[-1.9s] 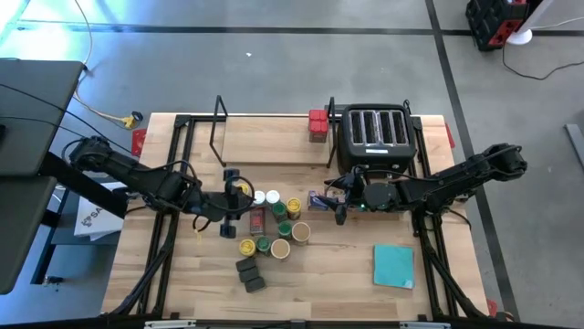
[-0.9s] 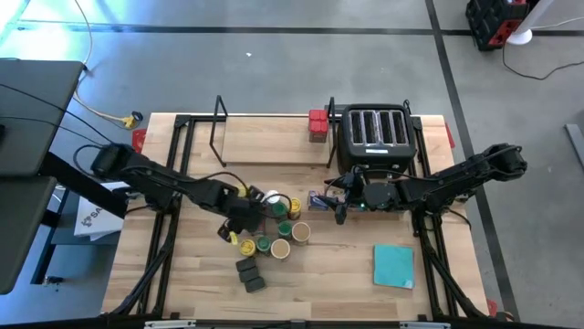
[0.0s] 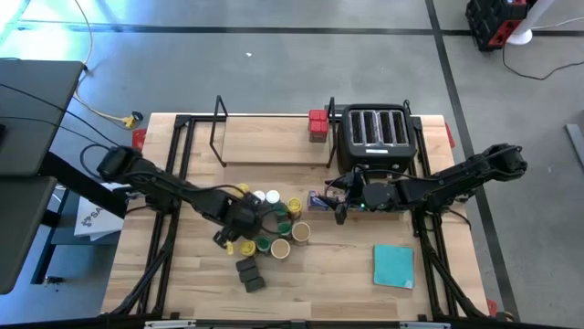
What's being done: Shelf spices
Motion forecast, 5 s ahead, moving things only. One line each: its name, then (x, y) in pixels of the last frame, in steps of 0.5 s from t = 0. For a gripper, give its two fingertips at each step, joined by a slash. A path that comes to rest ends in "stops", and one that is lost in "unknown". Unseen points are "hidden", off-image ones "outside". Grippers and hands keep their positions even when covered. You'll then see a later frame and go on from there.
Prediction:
robot's left gripper: (247, 218)/(238, 230) (228, 215)/(224, 230) (233, 215)/(222, 227) (238, 211)/(233, 225) (218, 206)/(216, 220) (221, 206)/(218, 221) (229, 205)/(224, 222) (237, 207)/(230, 224) (236, 211)/(231, 223) (217, 210)/(217, 223) (222, 217)/(224, 229)

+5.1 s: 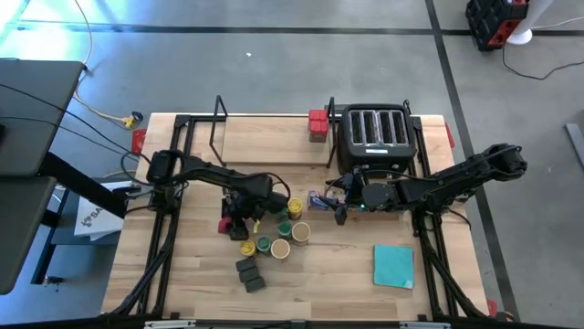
red-lidded spice tin: (230, 221) (230, 221) (210, 243) (196, 255) (199, 249) (197, 248) (197, 249) (198, 249) (200, 249) (224, 215) (248, 180)
robot's left gripper: (222, 218)/(224, 230) (221, 218)/(225, 231) (208, 239)/(214, 252) (183, 253)/(191, 265) (188, 245)/(198, 259) (187, 235)/(197, 250) (195, 236)/(203, 252) (185, 238)/(194, 254) (189, 238)/(197, 253) (203, 229)/(209, 241) (234, 173)/(239, 186)
robot's right gripper: (318, 197)/(325, 183) (318, 197)/(325, 183) (318, 197)/(324, 183) (318, 197)/(323, 181) (318, 200)/(322, 184) (318, 200)/(322, 184) (316, 199)/(321, 182) (316, 196)/(321, 180) (316, 198)/(320, 181) (324, 196)/(328, 179) (343, 194)/(346, 176)

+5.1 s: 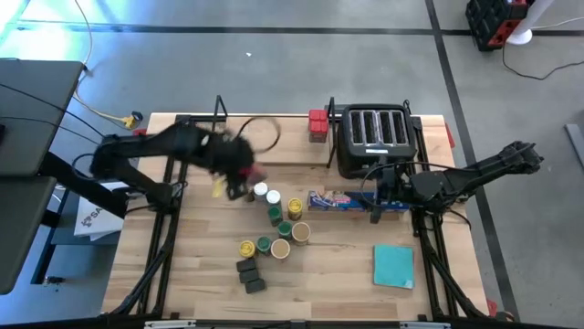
red-lidded spice tin: (253, 174) (274, 165) (295, 157) (317, 148) (317, 149) hidden hidden hidden hidden (318, 141) (318, 141)
robot's left gripper: (245, 161)/(249, 174) (293, 135)/(292, 147) (306, 135)/(306, 148) (312, 137)/(311, 152) (310, 130)/(311, 148) (317, 160)/(316, 171) (319, 158)/(319, 164) (323, 154)/(323, 159) (323, 149)/(323, 154) (315, 167)/(315, 172) (283, 175)/(285, 181)
robot's right gripper: (344, 192)/(347, 174) (344, 186)/(349, 171) (345, 183)/(351, 170) (345, 185)/(351, 171) (345, 185)/(351, 172) (345, 186)/(351, 172) (345, 185)/(351, 172) (345, 185)/(351, 172) (345, 185)/(351, 172) (345, 187)/(351, 174) (333, 202)/(339, 187)

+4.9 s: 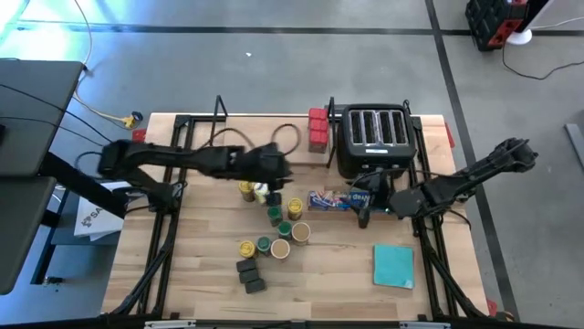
yellow-lidded spice jar: (294, 208) (294, 208) (294, 208) (294, 208) (294, 208) (290, 210) (291, 172) (293, 135) (292, 112) (298, 116) (300, 118)
robot's left gripper: (292, 174)/(292, 180) (268, 174)/(271, 179) (264, 174)/(268, 180) (263, 175)/(266, 180) stops
robot's right gripper: (338, 198)/(345, 183) (306, 210)/(308, 192) (297, 211)/(293, 192) (293, 214)/(287, 195) (295, 211)/(291, 196) (292, 212)/(288, 198) (294, 195)/(291, 181) (291, 141)/(292, 127) (291, 113)/(295, 102) (296, 116)/(300, 106) (297, 118)/(302, 108)

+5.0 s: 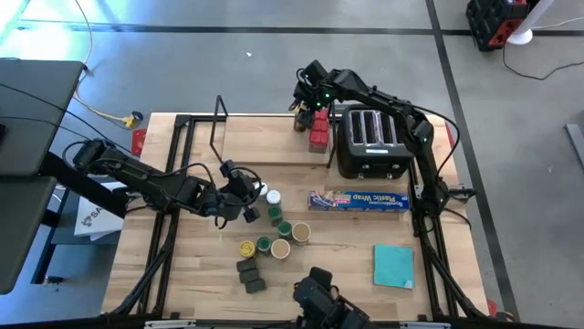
yellow-lidded spice jar: hidden hidden hidden hidden (247, 190) (247, 190) (247, 190) (249, 192) (250, 184) (253, 164) (268, 145)
robot's left gripper: (261, 179)/(264, 184) (261, 179)/(264, 184) (261, 179)/(264, 185) (238, 185)/(242, 192) (227, 191)/(233, 205) (235, 186)/(240, 202) (247, 181)/(249, 198) (250, 183)/(253, 200) (249, 180)/(252, 190) (247, 162)/(254, 171) (261, 137)/(270, 144)
robot's right gripper: (297, 118)/(302, 108) (296, 120)/(301, 107) (291, 119)/(295, 105) (292, 138)/(291, 121) (330, 201)/(327, 181) (331, 232)/(333, 215) (331, 231)/(333, 215) (330, 227)/(332, 211) (329, 225)/(332, 209) (329, 221)/(332, 205) (328, 208)/(334, 192)

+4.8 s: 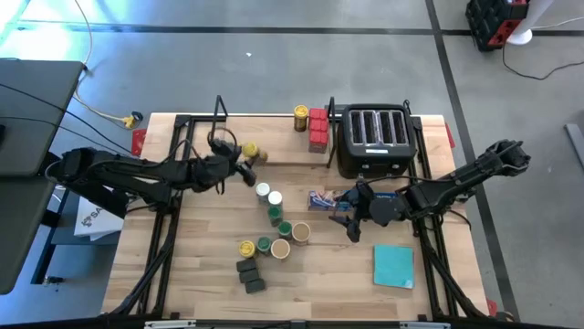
yellow-lidded spice jar: (255, 153) (287, 133) (299, 134) stops
robot's left gripper: (250, 145)/(259, 153) (283, 125)/(293, 133) (294, 129)/(303, 137) (291, 125)/(303, 135) (292, 118)/(304, 129) (285, 138)/(292, 149) (292, 138)/(296, 143) (299, 135)/(301, 137) (297, 143)/(298, 145) (246, 205)/(247, 206) (228, 233)/(230, 244)
robot's right gripper: (328, 216)/(333, 200) (328, 205)/(335, 189) (328, 204)/(336, 189) (328, 204)/(336, 189) (328, 204)/(336, 189) (328, 204)/(336, 189) (328, 202)/(335, 186) (328, 202)/(335, 187) (328, 202)/(335, 187) (328, 205)/(335, 189) (325, 200)/(331, 184)

